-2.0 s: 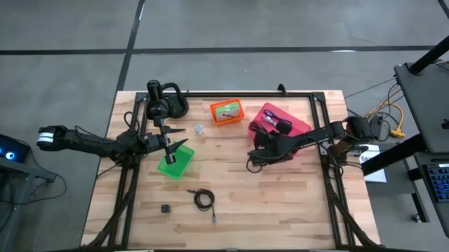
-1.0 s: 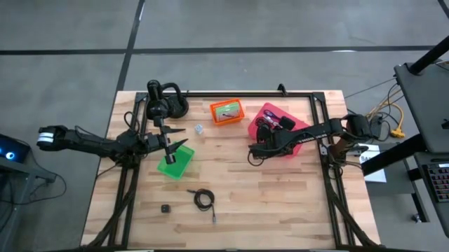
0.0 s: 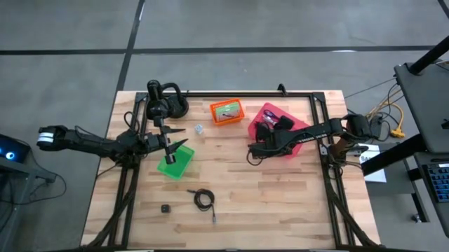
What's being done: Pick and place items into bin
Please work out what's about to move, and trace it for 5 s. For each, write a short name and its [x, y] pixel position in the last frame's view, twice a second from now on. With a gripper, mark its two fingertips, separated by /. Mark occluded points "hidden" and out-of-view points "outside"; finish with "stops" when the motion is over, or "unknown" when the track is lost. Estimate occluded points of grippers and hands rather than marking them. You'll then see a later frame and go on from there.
robot's left gripper: [184, 129]/[187, 138] [184, 129]/[187, 138] [184, 129]/[187, 138] [184, 129]/[187, 138] [185, 129]/[187, 138] [187, 129]/[190, 137] [208, 132]/[209, 141] [209, 140]/[211, 148] [214, 166]/[215, 172] [203, 182]/[205, 188] [203, 182]/[207, 189]
robot's right gripper: [272, 131]/[275, 126] [239, 141]/[241, 138] [221, 166]/[221, 163] [233, 153]/[233, 151] [263, 142]/[263, 140] [266, 139]/[266, 137] [269, 118]/[270, 116] stops

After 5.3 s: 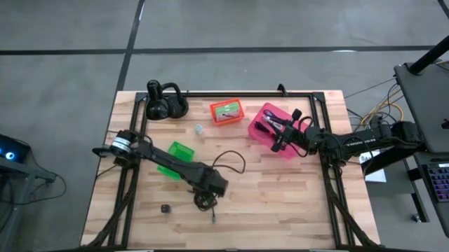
coiled black cable: [204, 200] [204, 200] [204, 201] [203, 200] [201, 199] [203, 194] [214, 173] [220, 153] [221, 145] [222, 143] [222, 141]
robot's left gripper: [203, 189]/[206, 196] [200, 191]/[202, 198] [199, 191]/[202, 198] [200, 190]/[203, 197] [198, 192]/[199, 194] [202, 191]/[202, 191] [210, 160]/[211, 160] [218, 143]/[219, 143] [218, 135]/[218, 136] stops
robot's right gripper: [267, 121]/[268, 119] [267, 121]/[268, 120] [267, 121]/[268, 120] [267, 121]/[268, 120] [267, 121]/[268, 120] [267, 121]/[268, 120] [267, 122]/[268, 120] [260, 141]/[260, 139] [252, 147]/[252, 137] [237, 153]/[236, 141] [230, 153]/[229, 141]

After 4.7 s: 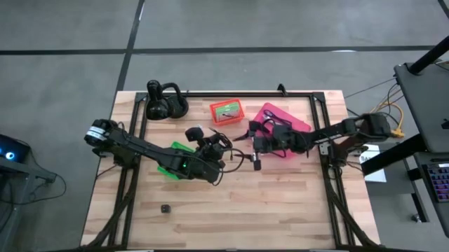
coiled black cable: [222, 141] [224, 142] [229, 143] [231, 142] [230, 140] [229, 136] [234, 127] [242, 117] [250, 111] [261, 109] [271, 110]
robot's left gripper: [218, 133]/[219, 134] [218, 133]/[218, 134] [225, 136]/[226, 136] [226, 135]/[226, 136] [226, 135]/[227, 136] [225, 134]/[228, 138] [218, 128]/[223, 135] [206, 132]/[212, 139] [201, 132]/[206, 139] stops
robot's right gripper: [233, 154]/[232, 141] [230, 152]/[229, 140] [230, 152]/[229, 141] [230, 151]/[230, 141] [230, 145]/[230, 144] [231, 140]/[231, 139] [234, 132]/[234, 131] [240, 122]/[241, 122] [250, 114]/[250, 114] [265, 109]/[265, 109] [270, 115]/[270, 115]

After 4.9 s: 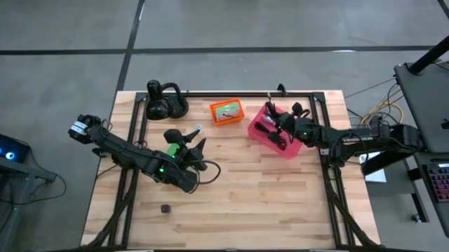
coiled black cable: [271, 109] [272, 114] [277, 118] [284, 121] [285, 123] stops
robot's left gripper: [199, 130]/[204, 137] [199, 130]/[204, 137] [199, 130]/[204, 137] [199, 130]/[204, 137] [198, 131]/[204, 138] [198, 131]/[203, 138] [198, 131]/[203, 138] [198, 131]/[203, 138] [205, 139]/[209, 147] [217, 151]/[217, 160] [220, 149]/[220, 158]
robot's right gripper: [269, 113]/[269, 112] [270, 118]/[270, 118] [274, 122]/[274, 122] [281, 124]/[282, 124] [280, 124]/[282, 123] [276, 121]/[280, 118] [279, 110]/[284, 107] [245, 136]/[245, 134] [246, 129]/[247, 128] [248, 124]/[248, 124] [248, 124]/[248, 123]

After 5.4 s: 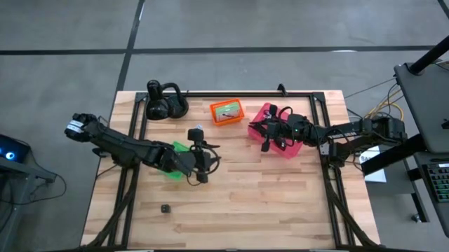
robot's left gripper: [219, 146]/[220, 155] [213, 137]/[215, 146] [205, 148]/[206, 156] [190, 195]/[192, 201] [174, 212]/[180, 217] [171, 209]/[178, 213] [167, 209]/[175, 211] [165, 210]/[173, 211] [160, 208]/[168, 209] [159, 210]/[168, 211] [159, 212]/[167, 213]

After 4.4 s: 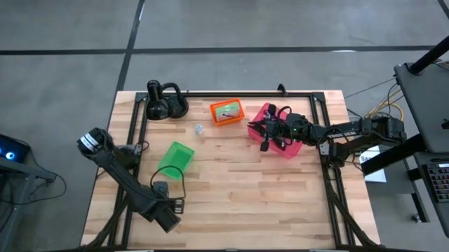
robot's left gripper: [161, 208]/[169, 209] [159, 212]/[167, 213] [160, 212]/[168, 213] [161, 213]/[169, 214] [161, 212]/[169, 213] [162, 211]/[170, 213] [162, 211]/[168, 212] [168, 204]/[174, 206] [173, 168]/[178, 170] [173, 160]/[180, 162] [173, 159]/[181, 162]

